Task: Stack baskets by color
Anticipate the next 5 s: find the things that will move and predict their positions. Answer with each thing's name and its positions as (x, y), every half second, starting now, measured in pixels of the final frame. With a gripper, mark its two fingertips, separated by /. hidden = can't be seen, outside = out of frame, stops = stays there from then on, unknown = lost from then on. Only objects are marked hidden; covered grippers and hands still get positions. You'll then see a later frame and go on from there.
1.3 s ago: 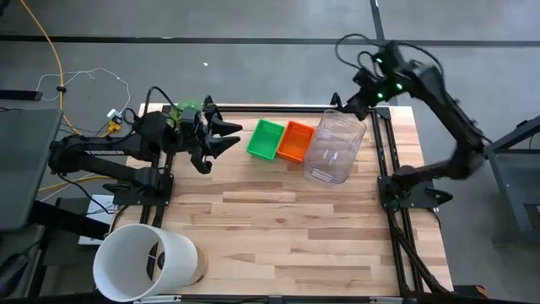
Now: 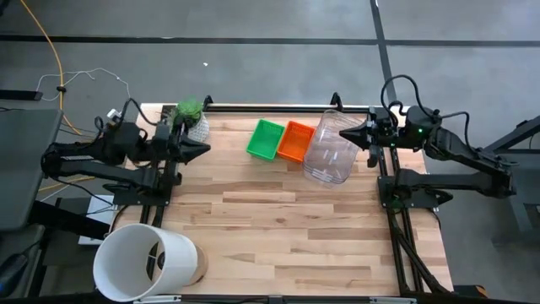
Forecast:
robot's left gripper: (211, 146)/(211, 146) (202, 161)/(202, 161) (206, 169)/(206, 169) (214, 175)/(214, 175) stops
robot's right gripper: (340, 133)/(340, 133) (339, 137)/(339, 137) (339, 137)/(339, 137) (339, 141)/(339, 141) (350, 159)/(350, 159) (353, 168)/(353, 168) (347, 171)/(347, 171) (347, 180)/(347, 180) (343, 180)/(343, 180) (341, 173)/(341, 173) (339, 177)/(339, 177)

